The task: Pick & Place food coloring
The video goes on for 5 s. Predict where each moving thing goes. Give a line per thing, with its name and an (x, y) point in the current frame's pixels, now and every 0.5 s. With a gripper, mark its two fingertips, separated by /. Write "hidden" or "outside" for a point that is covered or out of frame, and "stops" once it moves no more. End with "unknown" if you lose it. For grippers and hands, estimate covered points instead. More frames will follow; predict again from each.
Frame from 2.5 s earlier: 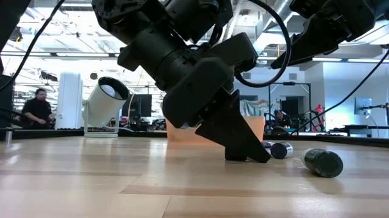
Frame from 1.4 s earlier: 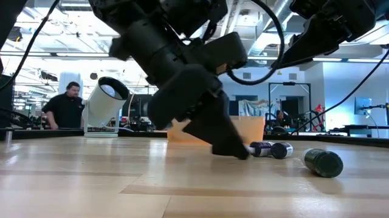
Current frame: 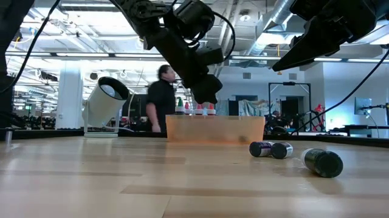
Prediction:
green food coloring bottle: (322, 162) (322, 162) (322, 162) (322, 162) (322, 162) (322, 162) (323, 162) (321, 162) (317, 161) (312, 154) (292, 115)
robot's left gripper: (214, 99)/(217, 102) (214, 100)/(217, 104) (225, 103)/(227, 105) (235, 106)/(233, 106) (141, 144)/(132, 143) (121, 139)/(108, 139) (125, 97)/(112, 97) (124, 96)/(111, 96) (135, 95)/(124, 96) (146, 93)/(137, 95) (150, 92)/(142, 94)
robot's right gripper: (279, 66)/(274, 70) (279, 66)/(274, 70) (280, 67)/(274, 71) (280, 86)/(274, 88) (295, 71)/(277, 78) (316, 115)/(288, 122) (325, 135)/(290, 138) (339, 171)/(295, 170) (323, 178)/(300, 177) (316, 174)/(299, 173) (297, 130)/(284, 130)

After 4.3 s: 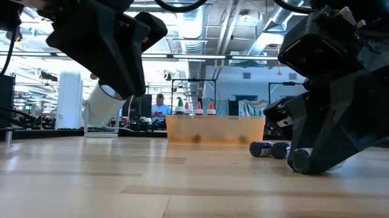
green food coloring bottle: (315, 160) (306, 144) (270, 71) (257, 79) (244, 87) (230, 96) (229, 95) (229, 113) (227, 117) (227, 139) (227, 139)
robot's left gripper: (141, 94)/(131, 95) (149, 92)/(141, 94) (151, 92)/(143, 94) (170, 96)/(165, 98) (175, 101)/(174, 103) (170, 102)/(170, 104) (171, 101)/(171, 103) (172, 100)/(171, 103) (172, 100)/(172, 102) (190, 95)/(190, 97) (223, 80)/(223, 81)
robot's right gripper: (320, 180)/(305, 179) (307, 159)/(293, 159) (266, 82)/(261, 81) (235, 70)/(235, 69) (223, 100)/(224, 99) (221, 99)/(222, 99) (219, 97)/(221, 97) (218, 116)/(220, 115) (217, 115)/(220, 114) (221, 103)/(225, 102) (251, 85)/(250, 86)

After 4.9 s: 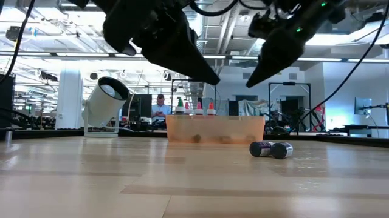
purple food coloring bottle: (263, 149) (263, 149) (263, 149) (263, 149) (260, 149) (253, 149) (249, 148) (246, 148) (244, 148) (244, 148) (248, 124)
dark violet food coloring bottle: (282, 150) (282, 150) (282, 150) (282, 150) (293, 150) (308, 151) (306, 151) (303, 150) (301, 150) stops
robot's left gripper: (219, 81)/(219, 82) (232, 78)/(231, 77) (247, 107)/(247, 110) (268, 122)/(271, 124) (275, 150)/(280, 154) (268, 158)/(272, 164) (243, 152)/(245, 156) (244, 152)/(245, 156) (244, 153)/(245, 155) (245, 152)/(245, 154) (247, 138)/(248, 140)
robot's right gripper: (245, 86)/(245, 87) (268, 92)/(268, 92) (274, 64)/(270, 68) (302, 15)/(292, 23) (308, 6)/(297, 14) stops

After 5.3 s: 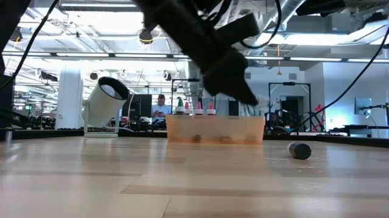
purple food coloring bottle: (252, 100) (235, 91) (232, 97) (232, 97) (239, 130) (241, 139) stops
robot's left gripper: (254, 103)/(256, 106) (236, 91)/(238, 94) (232, 99)/(235, 100) (233, 99)/(236, 100) (227, 98)/(234, 101) (205, 75)/(206, 77) (148, 90)/(143, 89) (151, 103)/(146, 105) (137, 85)/(135, 87) (133, 49)/(130, 45) (131, 39)/(124, 32)
robot's right gripper: (308, 6)/(299, 13) (309, 7)/(299, 14) (309, 7)/(299, 14) (309, 7)/(299, 14) (308, 6)/(299, 13) (302, 31)/(293, 35) (280, 54)/(275, 55) (280, 54)/(275, 56) (281, 58)/(276, 59) (277, 57)/(271, 59) (283, 103)/(274, 103)

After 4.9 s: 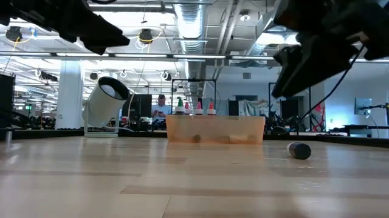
robot's right gripper: (284, 94)/(275, 95) (293, 127)/(280, 126) (290, 138)/(276, 137) (303, 146)/(283, 144) (307, 149)/(288, 146) (321, 153)/(299, 150) (307, 147)/(286, 143) (314, 148)/(291, 145) (307, 164)/(286, 159) (299, 163)/(287, 159) (293, 161)/(286, 159)

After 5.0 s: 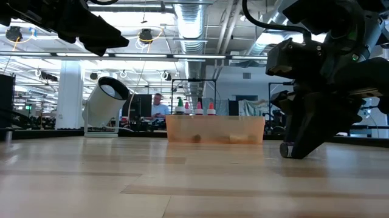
dark violet food coloring bottle: (294, 150) (289, 150) (268, 133) (238, 111) (215, 94) (221, 115) (226, 139) stops
robot's left gripper: (129, 42)/(121, 34) (129, 42)/(121, 34) (129, 41)/(121, 34) (130, 39)/(123, 32) (130, 39)/(123, 32) (131, 35)/(124, 28) (132, 36)/(124, 29) (136, 42)/(137, 38) (152, 28)/(153, 24) (128, 9)/(126, 3) (107, 31)/(105, 25)
robot's right gripper: (293, 161)/(286, 159) (287, 158)/(280, 156) (265, 144)/(260, 141) (216, 96)/(216, 93) (210, 99)/(211, 98) (211, 102)/(214, 102) (213, 104)/(219, 103) (211, 92)/(212, 90) (229, 42)/(228, 45) (281, 9)/(277, 16) outside/(305, 1)

